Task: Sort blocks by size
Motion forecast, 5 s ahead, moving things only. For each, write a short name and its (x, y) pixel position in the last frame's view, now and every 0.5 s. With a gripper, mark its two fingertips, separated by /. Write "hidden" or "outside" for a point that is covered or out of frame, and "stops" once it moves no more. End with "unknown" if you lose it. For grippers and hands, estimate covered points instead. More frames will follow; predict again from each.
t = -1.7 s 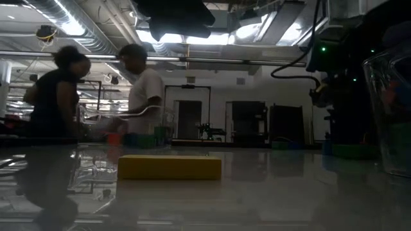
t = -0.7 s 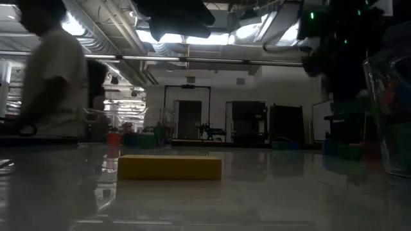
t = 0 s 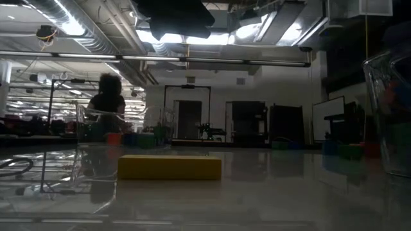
robot's left gripper: (210, 34)/(213, 24) (210, 34)/(213, 24) (205, 35)/(208, 24) (247, 3)/outside (303, 7)/outside (365, 26)/(390, 11) (375, 42)/(402, 27) (247, 51)/(252, 38) (163, 133)/(159, 133) (151, 156)/(150, 158) (152, 143)/(151, 143)

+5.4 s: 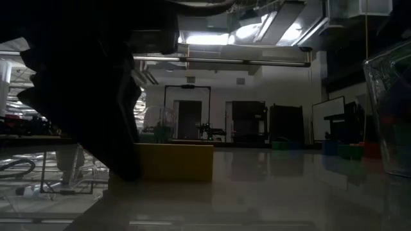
long yellow block: (161, 162) (249, 109) (316, 45) (335, 7) hidden hidden hidden hidden hidden hidden hidden
robot's left gripper: (143, 176)/(139, 183) (205, 150)/(206, 151) (304, 57)/(308, 53) (333, 12)/(339, 4) (335, 6)/outside (324, 22)/(343, 2) (312, 42)/(327, 28) (287, 8)/outside (212, 23)/(215, 13) (200, 40)/(202, 31) (201, 39)/(202, 30)
robot's right gripper: outside outside outside outside outside outside outside outside (391, 99)/(384, 99) (371, 125)/(367, 123) (380, 134)/(371, 130)

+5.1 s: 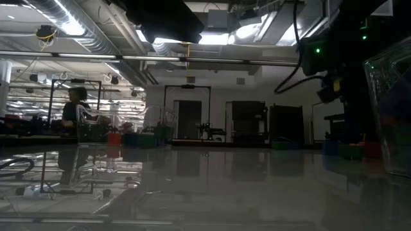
small red block: (371, 150) (371, 150) (366, 145) (322, 112) (257, 53) (228, 21) (224, 15) (221, 7) stops
robot's left gripper: (201, 39)/(202, 30) (200, 39)/(202, 31) (197, 32)/(197, 22) (194, 9)/(193, 0) (196, 16)/(198, 7) (203, 16)/(205, 16) (208, 13)/(210, 15) (210, 5)/(212, 8) (209, 1)/(211, 4) outside/(204, 3) (200, 2)/(205, 8)
robot's right gripper: (384, 136)/(373, 132) (389, 148)/(377, 142) (383, 153)/(378, 152) (346, 117)/(343, 121) (248, 36)/(245, 50) (228, 10)/(224, 25) outside/(216, 13) outside/(212, 6) outside/(212, 6) outside/(213, 7) outside/(214, 9)

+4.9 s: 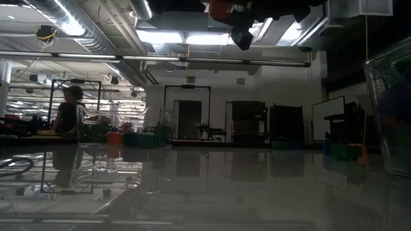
small red block: (221, 9) (223, 10) (223, 10) (223, 10) (205, 34) (169, 82) hidden hidden hidden hidden hidden
small blue block: (330, 148) (330, 148) (330, 148) (330, 148) (330, 148) (330, 148) (330, 148) (330, 148) (330, 148) (316, 143) (285, 110)
robot's left gripper: (201, 2)/(204, 7) (210, 3)/(214, 8) (218, 8)/(224, 15) (219, 10)/(222, 14) (211, 25)/(214, 28) (163, 87)/(166, 91) (148, 96)/(158, 99) (154, 101)/(164, 103) (154, 101)/(164, 103) (155, 101)/(165, 102) (186, 86)/(194, 84)
robot's right gripper: outside/(214, 9) outside/(214, 9) outside/(214, 8) outside/(214, 9) outside/(212, 24) (254, 65)/(259, 81) (305, 97)/(309, 102) (335, 126)/(334, 128) (334, 143)/(333, 142) (322, 145)/(321, 145) (261, 100)/(262, 109)

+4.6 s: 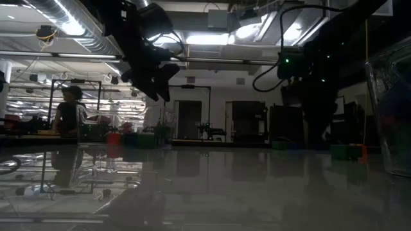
small blue block: (313, 141) (279, 102) (245, 63) (223, 34) (221, 26) (212, 35) (191, 57) (171, 80) (159, 94) hidden hidden
robot's left gripper: (157, 100)/(167, 101) (193, 80)/(199, 78) (209, 53)/(213, 52) (215, 39)/(219, 37) (220, 27)/(224, 25) (219, 27)/(222, 27) (219, 27)/(221, 28) (195, 57)/(199, 60) (148, 95)/(154, 99) (145, 102)/(155, 104) (146, 103)/(156, 104)
robot's right gripper: (315, 141)/(315, 144) (248, 83)/(248, 93) (231, 37)/(229, 50) (221, 17)/(219, 30) (218, 12)/(217, 26) (218, 11)/(216, 25) (217, 11)/(216, 29) (234, 25)/(230, 47) (261, 75)/(262, 95) (331, 107)/(341, 115) (381, 114)/(388, 117)

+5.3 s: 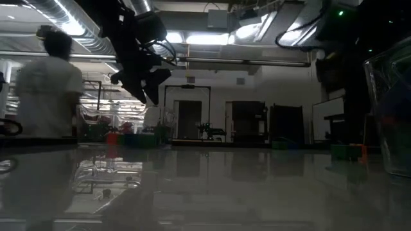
small green block: (345, 152) (347, 152) (313, 123) (279, 93) (245, 64) (239, 63) (233, 63) (232, 64) (231, 65) (199, 84) (167, 103)
robot's left gripper: (146, 103)/(156, 104) (147, 104)/(158, 104) (147, 104)/(158, 104) (168, 99)/(178, 95) (204, 66)/(213, 49) (218, 59)/(227, 38) (232, 75)/(242, 54) (235, 75)/(241, 63) (236, 73)/(239, 66) (210, 79)/(214, 74) (168, 105)/(174, 104)
robot's right gripper: (353, 119)/(355, 126) (345, 145)/(342, 143) (353, 158)/(348, 154) (301, 123)/(300, 123) (247, 70)/(247, 71) (236, 61)/(237, 62) (232, 66)/(234, 67) (232, 66)/(233, 66) (231, 64)/(234, 66) (250, 69)/(255, 70) (323, 105)/(323, 107)

